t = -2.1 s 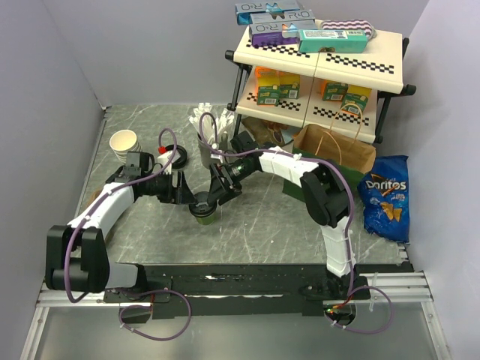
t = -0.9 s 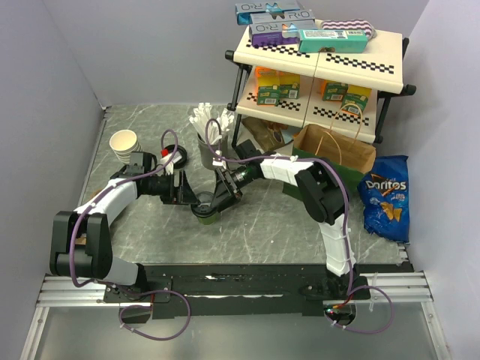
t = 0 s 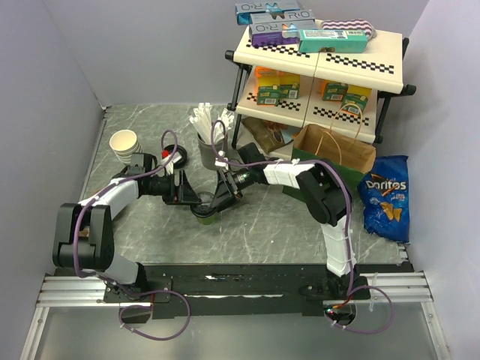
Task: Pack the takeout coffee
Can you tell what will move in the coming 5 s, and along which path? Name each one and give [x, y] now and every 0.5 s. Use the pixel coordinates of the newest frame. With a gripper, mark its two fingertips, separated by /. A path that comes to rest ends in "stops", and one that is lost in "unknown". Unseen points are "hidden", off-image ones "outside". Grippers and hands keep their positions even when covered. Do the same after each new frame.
green coffee cup with black lid: [205, 208] [205, 208] [207, 208] [207, 208] [208, 208] [208, 208] [208, 208] [205, 207] [202, 206] [199, 205] [189, 224]
robot's left gripper: [191, 203]/[201, 201] [192, 201]/[202, 201] [192, 200]/[202, 202] [193, 196]/[202, 197] [193, 196]/[203, 197] [193, 198]/[202, 198] [190, 192]/[201, 203] [195, 187]/[206, 197] [197, 190]/[207, 198] [189, 193]/[201, 200] [189, 194]/[201, 200]
robot's right gripper: [211, 208]/[217, 212] [209, 205]/[217, 206] [211, 206]/[219, 206] [213, 207]/[221, 207] [211, 209]/[220, 207] [215, 208]/[225, 203] [214, 198]/[224, 191] [226, 214]/[233, 208] [212, 216]/[219, 210] [208, 206]/[217, 199] [208, 206]/[217, 200]

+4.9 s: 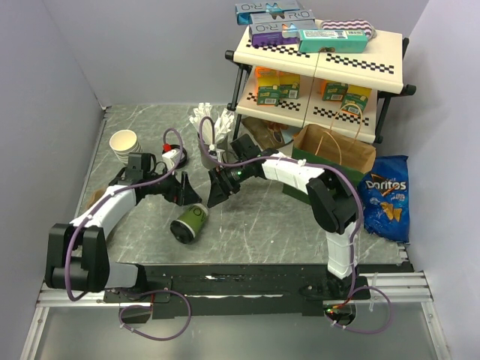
green coffee cup with black lid: [189, 223] [186, 229] [188, 229] [190, 227] [190, 224] [189, 223] [190, 223] [193, 222] [196, 216] [198, 208] [202, 200]
robot's left gripper: [190, 193]/[201, 200] [171, 192]/[181, 209] [175, 211]/[177, 235] [177, 210]/[182, 234] [180, 209]/[185, 230] [178, 198]/[183, 219] [174, 208]/[175, 231] [182, 206]/[184, 227] [188, 199]/[192, 217] [192, 185]/[199, 201] [196, 180]/[204, 192]
robot's right gripper: [208, 206]/[216, 201] [215, 206]/[222, 196] [209, 209]/[216, 199] [200, 210]/[207, 208] [195, 207]/[200, 207] [196, 207]/[199, 208] [198, 207]/[200, 208] [200, 205]/[202, 206] [201, 199]/[207, 200] [201, 194]/[213, 195] [204, 190]/[219, 191]

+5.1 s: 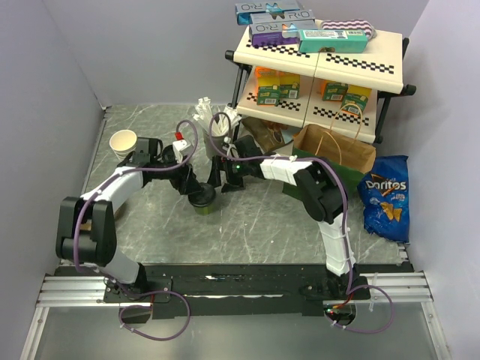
robot's left gripper: [195, 177]/[203, 188] [192, 174]/[200, 185] [192, 177]/[199, 187] [192, 177]/[199, 187] [192, 177]/[199, 187] [191, 178]/[199, 188] [193, 180]/[200, 188] [194, 183]/[200, 189] [192, 181]/[199, 189] [186, 170]/[196, 182] [164, 147]/[180, 162]
robot's right gripper: [205, 189]/[221, 191] [214, 191]/[231, 194] [221, 193]/[233, 194] [206, 198]/[215, 197] [206, 201]/[215, 201] [205, 200]/[214, 203] [208, 201]/[216, 205] [208, 204]/[216, 208] [207, 199]/[216, 202] [215, 191]/[225, 187] [230, 172]/[242, 155]

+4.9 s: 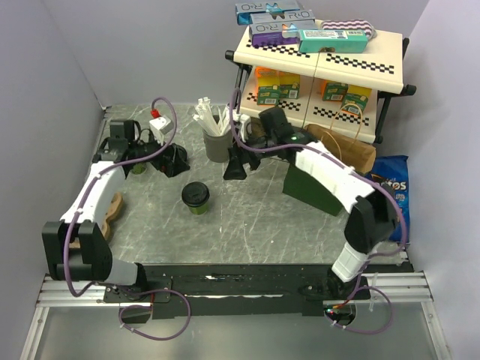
brown cardboard cup carrier: [102, 218] [102, 218] [102, 218] [102, 218] [102, 218] [102, 218] [102, 218] [101, 218] [99, 215] [86, 180] [153, 160]
robot's left gripper: [175, 153]/[189, 166] [118, 173]/[143, 185] [91, 205]/[113, 206] [86, 211]/[104, 211] [90, 211]/[106, 210] [92, 214]/[106, 213] [91, 215]/[103, 215] [92, 218]/[102, 217] [89, 215]/[99, 215] [79, 182]/[89, 181] [150, 153]/[156, 157]
robot's right gripper: [224, 177]/[235, 164] [236, 170]/[250, 152] [230, 167]/[243, 151] [229, 168]/[243, 152] [229, 167]/[243, 152] [229, 168]/[243, 153] [229, 168]/[243, 153] [230, 169]/[243, 155] [230, 171]/[243, 156] [230, 169]/[242, 154] [268, 102]/[288, 84]

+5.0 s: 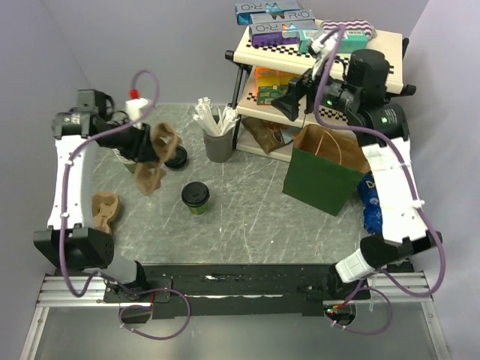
brown cardboard cup carrier: [157, 159] [153, 210] [157, 212] [157, 212] [157, 212] [157, 212] [157, 212] [154, 207] [150, 190] [156, 159] [168, 143]
robot's left gripper: [153, 155]/[159, 159] [151, 207]/[158, 211] [149, 203]/[162, 209] [152, 204]/[164, 211] [154, 205]/[162, 212] [156, 206]/[164, 212] [153, 208]/[161, 214] [154, 208]/[160, 213] [145, 182]/[152, 187] [150, 148]/[156, 153] [167, 139]/[172, 145]
robot's right gripper: [270, 102]/[290, 84] [272, 117]/[292, 100] [270, 118]/[289, 102] [268, 120]/[287, 105] [267, 121]/[286, 106] [267, 121]/[286, 106] [266, 121]/[284, 107] [265, 122]/[283, 108] [282, 107]/[303, 93] [338, 113]/[364, 98] [347, 143]/[368, 129]

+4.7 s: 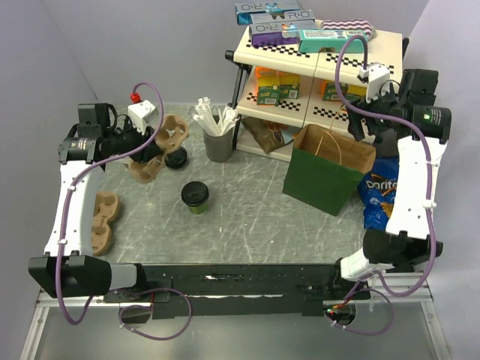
brown cardboard cup carrier: [158, 149] [172, 140] [184, 134] [188, 136] [190, 136] [192, 138] [195, 139] [197, 141] [203, 145] [216, 153] [224, 156]
green paper bag: [329, 169] [329, 169] [328, 169] [328, 169] [326, 169] [327, 168] [316, 159] [267, 146] [284, 156] [287, 165] [288, 179]
robot's left gripper: [157, 145]/[162, 150] [170, 136]/[175, 142] [185, 132]/[189, 139] [187, 133]/[191, 140] [188, 134]/[192, 141] [190, 135]/[194, 142] [193, 136]/[196, 143] [196, 137]/[200, 144] [201, 143]/[204, 149] [216, 149]/[218, 158] [216, 146]/[219, 156]
robot's right gripper: [347, 129]/[371, 117] [346, 146]/[367, 132] [346, 143]/[361, 131] [342, 156]/[354, 147] [343, 153]/[354, 144] [350, 147]/[354, 144] [358, 142]/[358, 142] [292, 117]/[292, 117] [314, 150]/[314, 150] [317, 149]/[317, 149] [312, 168]/[312, 168]

